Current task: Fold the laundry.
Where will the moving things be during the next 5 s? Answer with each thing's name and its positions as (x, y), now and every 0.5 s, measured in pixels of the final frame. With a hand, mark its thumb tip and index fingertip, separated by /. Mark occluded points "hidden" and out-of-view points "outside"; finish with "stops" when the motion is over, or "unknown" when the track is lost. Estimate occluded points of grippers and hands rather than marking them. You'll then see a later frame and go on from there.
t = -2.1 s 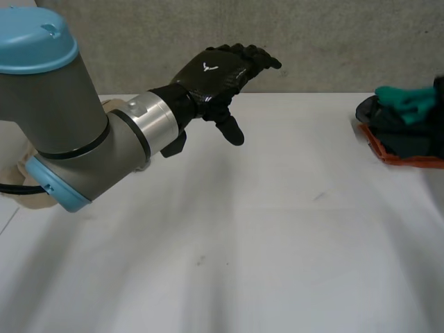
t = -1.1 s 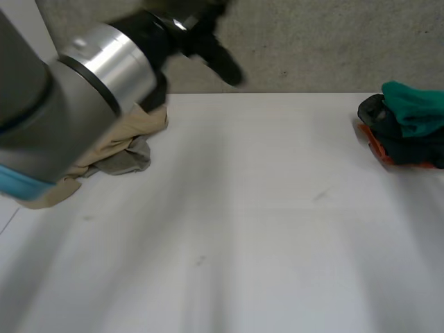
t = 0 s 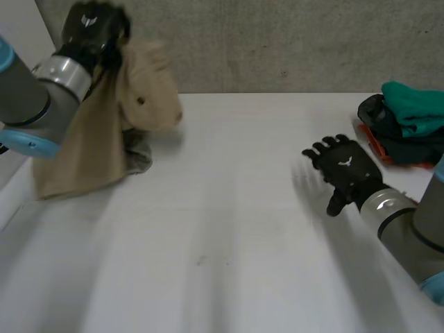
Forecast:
tan shorts: (108, 125) (262, 177) (267, 194) (271, 199) (278, 206) (270, 171) (239, 74) (254, 200) (261, 210) (268, 197) (279, 194)
left robot hand: (117, 66)/(127, 42) (241, 151)/(261, 111) (189, 180)/(207, 126) (162, 204)/(172, 165) (169, 200)/(173, 177) (163, 149)/(167, 132) (143, 52)/(149, 39) (163, 260)/(183, 237) (186, 219)/(203, 194) (203, 157)/(217, 128) (209, 161)/(229, 115)
right robot hand: (332, 213)/(304, 153) (368, 180)/(352, 114) (353, 190)/(335, 144) (341, 203)/(318, 175) (337, 178)/(302, 130) (279, 165)/(266, 147) outside (343, 267)/(324, 248) (337, 220)/(319, 199) (344, 186)/(327, 165) (371, 191)/(358, 171)

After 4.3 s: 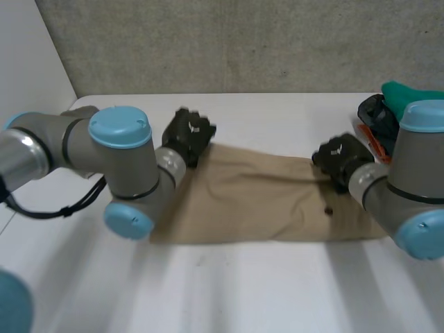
tan shorts: (264, 198) (274, 195) (285, 192) (305, 199) (277, 205) (279, 205) (283, 204) (284, 191) (285, 179) (325, 152) (391, 117)
left robot hand: (201, 156)/(213, 133) (207, 160)/(224, 120) (212, 163)/(235, 108) (212, 160)/(237, 91) (214, 156)/(236, 83) (251, 178)/(273, 112) (241, 228)/(256, 170) (257, 208)/(291, 144) (274, 188)/(325, 118) (278, 171)/(337, 94) (274, 154)/(332, 73)
right robot hand: (333, 185)/(315, 162) (360, 189)/(345, 169) (387, 194)/(376, 175) (390, 200)/(378, 182) (244, 202)/(230, 183) (326, 187)/(312, 123) (322, 214)/(301, 162) (310, 197)/(293, 156) (298, 180)/(284, 150) (336, 158)/(328, 131) (408, 133)/(406, 104)

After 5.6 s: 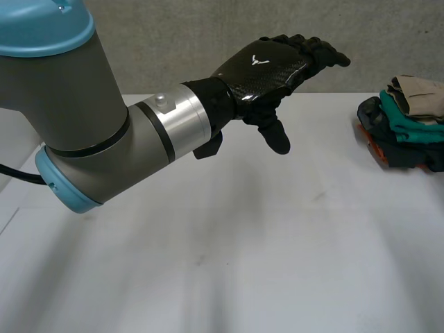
grey towel: hidden hidden hidden (121, 114) (177, 161) (232, 207) (239, 210) (239, 170) (232, 188) stops
left robot hand: (286, 151)/(348, 63) (238, 127)/(282, 61) (190, 104)/(216, 58) (142, 80)/(151, 56) (135, 136)/(148, 101) (127, 193)/(146, 146) (132, 189)/(142, 170) (129, 117)/(132, 94) (142, 158)/(149, 129) (158, 204)/(169, 171) (161, 214)/(178, 184)
right robot hand: outside outside outside (342, 199)/(314, 136) (331, 222)/(299, 160) (321, 244)/(283, 184) (304, 244)/(289, 219) (345, 130)/(327, 111) (292, 166)/(278, 134) (317, 209)/(295, 146) (319, 227)/(296, 166)

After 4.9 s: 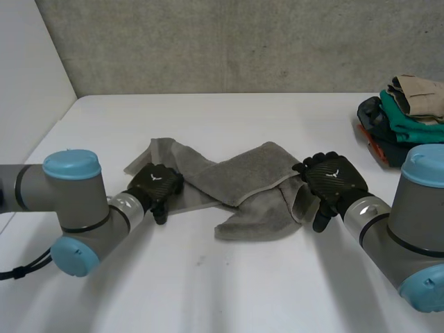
grey towel: (230, 189) (230, 187) (229, 186) (222, 172) (214, 154) (229, 144) (230, 132) (234, 148) (237, 154) (236, 156) (232, 154)
left robot hand: (162, 221)/(180, 190) (161, 187)/(173, 162) (160, 152)/(166, 134) (146, 103)/(147, 87) (113, 80)/(112, 62) (94, 77)/(92, 57) (107, 50)/(104, 31) (114, 107)/(112, 91) (112, 118)/(111, 103) (110, 118)/(108, 103) (109, 123)/(107, 107)
right robot hand: (318, 229)/(294, 168) (324, 219)/(305, 159) (329, 209)/(315, 149) (313, 196)/(306, 145) (323, 147)/(320, 135) (359, 98)/(352, 85) (342, 95)/(335, 79) (328, 160)/(323, 147) (336, 186)/(323, 153) (332, 190)/(309, 155) (321, 175)/(310, 162)

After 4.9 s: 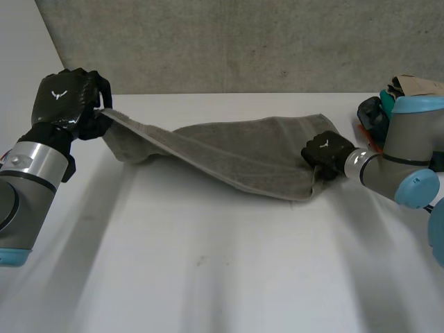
grey towel: (232, 153) (230, 155) (240, 169) (249, 202) (250, 202) (249, 192) (274, 191) (271, 187) (245, 192) (243, 198) (242, 200)
left robot hand: (110, 123)/(108, 108) (104, 122)/(102, 107) (94, 149)/(93, 134) (86, 199)/(94, 181) (105, 198)/(118, 165) (131, 183)/(147, 133) (143, 178)/(161, 117) (136, 177)/(153, 112) (147, 171)/(166, 104) (170, 176)/(192, 109) (184, 180)/(207, 113)
right robot hand: (318, 175)/(307, 162) (331, 175)/(320, 162) (364, 204)/(351, 191) (396, 221)/(380, 205) (392, 226)/(376, 201) (379, 230)/(365, 194) (415, 215)/(404, 187) (320, 182)/(309, 162) (240, 194)/(213, 156) (277, 196)/(258, 160) (293, 195)/(279, 161)

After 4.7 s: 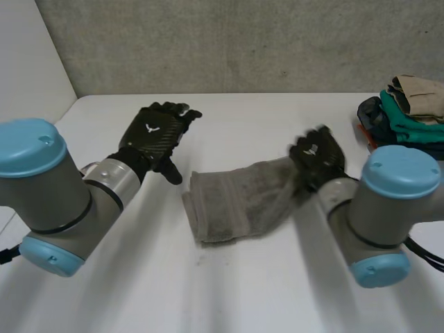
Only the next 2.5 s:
grey towel: (246, 198) (239, 201) (232, 204) (225, 207) (251, 156) (277, 105)
left robot hand: (178, 182)/(201, 115) (188, 178)/(211, 111) (198, 175)/(221, 107) (207, 171)/(231, 103) (216, 150)/(248, 74) (224, 128)/(265, 45)
right robot hand: (302, 186)/(293, 158) (287, 202)/(271, 163) (273, 217)/(248, 169) (258, 233)/(226, 174) (275, 170)/(254, 125) (292, 107)/(282, 75)

